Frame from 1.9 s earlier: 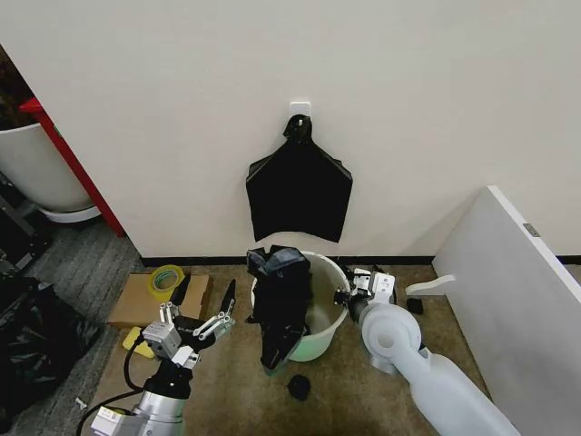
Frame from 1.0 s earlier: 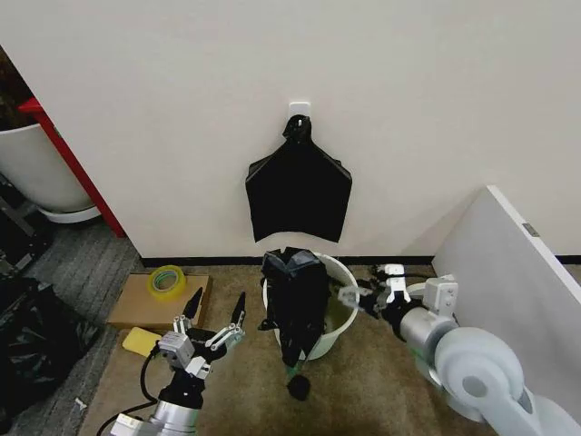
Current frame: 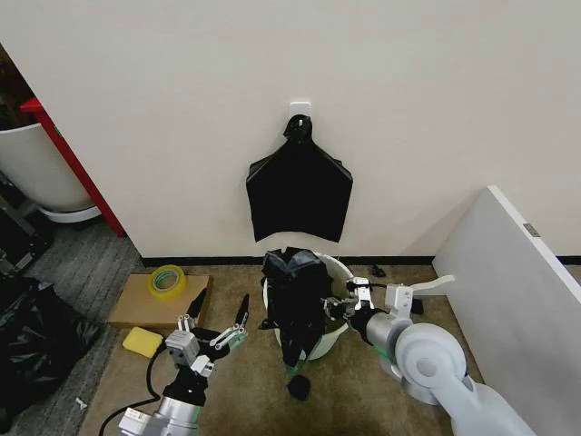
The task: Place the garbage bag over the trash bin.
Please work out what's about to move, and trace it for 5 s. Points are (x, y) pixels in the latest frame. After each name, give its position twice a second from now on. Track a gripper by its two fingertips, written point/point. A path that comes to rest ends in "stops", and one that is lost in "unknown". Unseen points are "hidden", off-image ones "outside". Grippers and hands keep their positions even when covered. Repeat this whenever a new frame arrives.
black garbage bag: (296, 302) (290, 302) (283, 301) (281, 302) (281, 300) (280, 300) (280, 300) (279, 297) (276, 286) (279, 278) (283, 284)
pale green trash bin: (310, 305) (308, 305) (311, 305) (310, 305) (311, 305) (311, 305) (311, 305) (305, 304) (293, 289) (280, 277) (278, 283)
robot's left gripper: (206, 292)/(245, 297) (211, 294)/(250, 300) (215, 286)/(254, 293) (228, 277)/(262, 282) (248, 291)/(279, 296) (254, 291)/(284, 291) (257, 297)/(275, 297) (266, 298)/(268, 298) (256, 288)/(258, 288) (236, 271)/(238, 270) (234, 278)/(236, 278)
robot's right gripper: (326, 296)/(319, 295) (309, 288)/(309, 288) (297, 285)/(297, 285) (291, 287)/(291, 287) (289, 287)/(289, 287) (291, 287)/(291, 287) (292, 285)/(291, 285) (294, 286)/(294, 286) (299, 281)/(299, 281) (331, 275)/(331, 275) (344, 284)/(344, 284)

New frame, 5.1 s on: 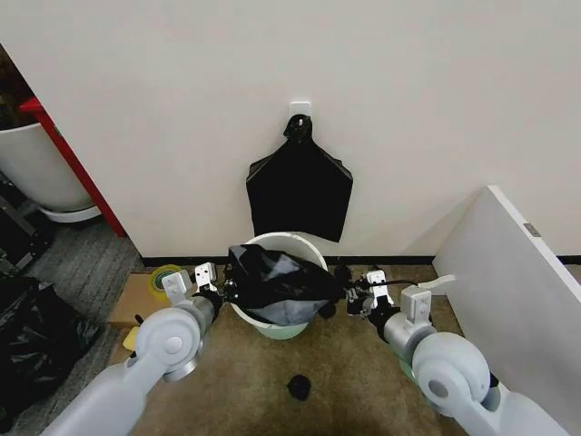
black garbage bag: (283, 285) (282, 289) (290, 298) (300, 310) (304, 316) (303, 315) (310, 303) (319, 302) (307, 288) (307, 276) (287, 268)
pale green trash bin: (278, 285) (280, 290) (290, 300) (299, 310) (302, 316) (301, 319) (309, 325) (316, 344) (304, 318) (308, 306) (289, 291)
robot's left gripper: (234, 280)/(236, 279) (235, 284)/(237, 283) (246, 288)/(248, 288) (255, 291)/(257, 291) (258, 295)/(259, 295) (259, 287)/(261, 287) (266, 277)/(268, 278) (281, 288)/(283, 290) (258, 263)/(260, 263) (257, 254)/(259, 254) (243, 256)/(245, 256)
robot's right gripper: (341, 282)/(341, 282) (341, 264)/(322, 276) (333, 249)/(310, 287) (327, 253)/(318, 281) (319, 267)/(316, 275) (320, 261)/(320, 261) (345, 246)/(345, 246) (356, 253)/(356, 253) (359, 272)/(359, 272) (346, 278)/(346, 278) (358, 258)/(349, 266)

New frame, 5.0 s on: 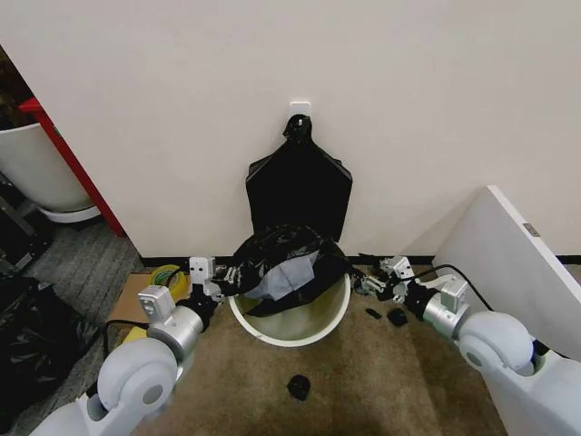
black garbage bag: (287, 268) (281, 269) (283, 273) (294, 282) (299, 288) (302, 292) (301, 288) (297, 285) (292, 282) (289, 281) (287, 280)
pale green trash bin: (289, 291) (281, 287) (281, 292) (294, 303) (300, 311) (304, 315) (303, 311) (296, 305) (288, 298) (283, 294) (281, 294)
robot's left gripper: (243, 256)/(245, 256) (234, 257)/(236, 257) (235, 259)/(237, 259) (251, 269)/(252, 270) (255, 272)/(257, 272) (260, 275)/(262, 275) (259, 274)/(261, 274) (246, 267)/(248, 267) (236, 259)/(238, 259) (230, 258)/(232, 257) (222, 258)/(224, 257)
robot's right gripper: (358, 258)/(349, 266) (411, 250)/(384, 268) (368, 257)/(352, 301) (339, 263)/(323, 308) (342, 264)/(329, 310) (329, 280)/(325, 301) (327, 297)/(327, 298) (322, 317)/(322, 318) (329, 360)/(329, 361) (325, 351)/(326, 360) (338, 292)/(333, 326)

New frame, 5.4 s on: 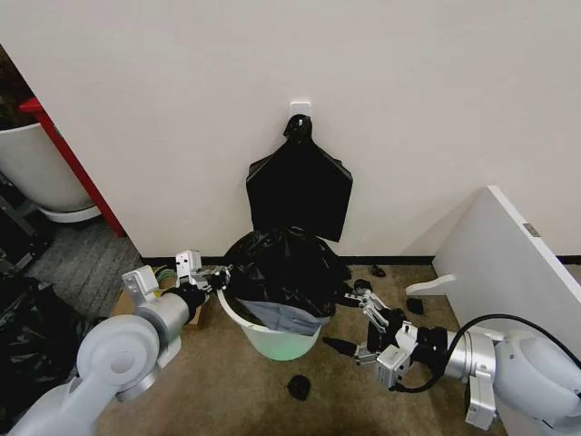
black garbage bag: (285, 280) (288, 282) (290, 286) (290, 292) (290, 289) (289, 285) (288, 282) (269, 266) (271, 263) (314, 288) (327, 300)
pale green trash bin: (280, 294) (282, 297) (284, 298) (285, 298) (287, 295) (288, 291) (287, 290) (270, 271) (271, 267) (315, 290) (328, 300)
robot's left gripper: (232, 263)/(234, 262) (236, 265)/(238, 264) (237, 266)/(239, 265) (238, 263)/(240, 262) (240, 262)/(242, 261) (238, 255)/(239, 254) (238, 258)/(239, 257) (221, 250)/(222, 249) (222, 244)/(224, 244) (266, 253)/(267, 254) (285, 266)/(287, 267)
robot's right gripper: (328, 298)/(327, 336) (323, 309)/(323, 325) (320, 326)/(320, 326) (303, 370)/(303, 370) (292, 373)/(292, 374) (282, 353)/(282, 354) (285, 350)/(284, 350) (296, 338)/(289, 361) (333, 283)/(304, 323) (348, 290)/(331, 296) (321, 294)/(321, 294)

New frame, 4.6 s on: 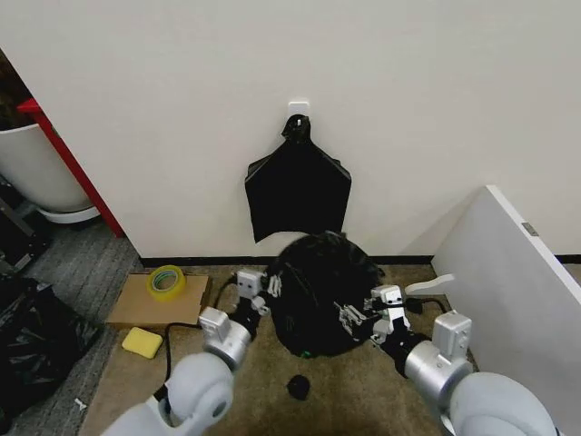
black garbage bag: (322, 293) (328, 301) (334, 309) (337, 312) (340, 314) (340, 320) (340, 328) (335, 316) (319, 310) (299, 290) (296, 281)
pale green trash bin: (323, 294) (329, 301) (334, 308) (338, 309) (341, 310) (342, 312) (341, 316) (335, 304) (321, 299) (300, 285) (296, 282)
robot's left gripper: (279, 260)/(280, 260) (286, 266)/(288, 266) (290, 271)/(292, 272) (291, 271)/(293, 272) (292, 272)/(294, 272) (292, 273)/(294, 273) (292, 280)/(294, 281) (287, 269)/(289, 269) (274, 270)/(276, 270) (256, 271)/(258, 271) (248, 265)/(250, 264)
robot's right gripper: (343, 291)/(332, 294) (314, 297)/(314, 297) (308, 303)/(308, 303) (318, 304)/(318, 304) (319, 300)/(319, 300) (314, 290)/(314, 290) (315, 290)/(315, 291) (309, 293)/(309, 293) (319, 290)/(309, 293) (321, 273)/(289, 289) (335, 304)/(301, 333)

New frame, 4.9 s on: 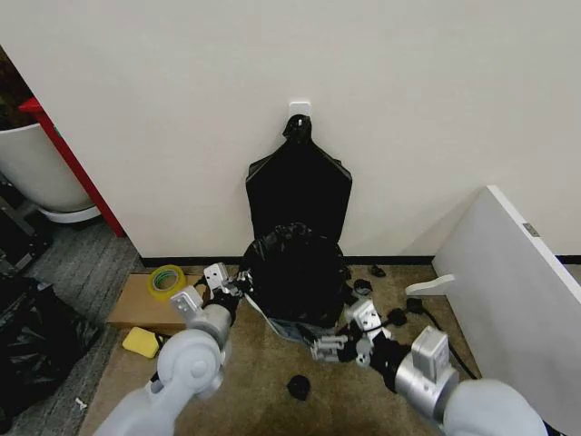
black garbage bag: (295, 282) (298, 280) (302, 281) (302, 281) (301, 280) (300, 280) (302, 281) (304, 282) (305, 282) (310, 286) (310, 289)
pale green trash bin: (296, 282) (298, 281) (302, 282) (302, 281) (301, 280) (300, 279) (302, 280) (304, 281) (309, 284) (312, 290) (312, 293)
robot's left gripper: (249, 267)/(250, 266) (251, 263)/(253, 262) (255, 265)/(257, 265) (255, 264)/(257, 263) (256, 263)/(257, 263) (251, 261)/(253, 260) (254, 265)/(256, 264) (257, 265)/(258, 264) (260, 265)/(261, 264) (264, 269)/(266, 268) (264, 272)/(265, 271)
robot's right gripper: (335, 297)/(300, 324) (320, 308)/(291, 340) (306, 324)/(295, 337) (302, 339)/(302, 339) (297, 349)/(297, 349) (296, 341)/(290, 350) (302, 322)/(291, 342) (303, 333)/(303, 333) (288, 350)/(288, 350) stops

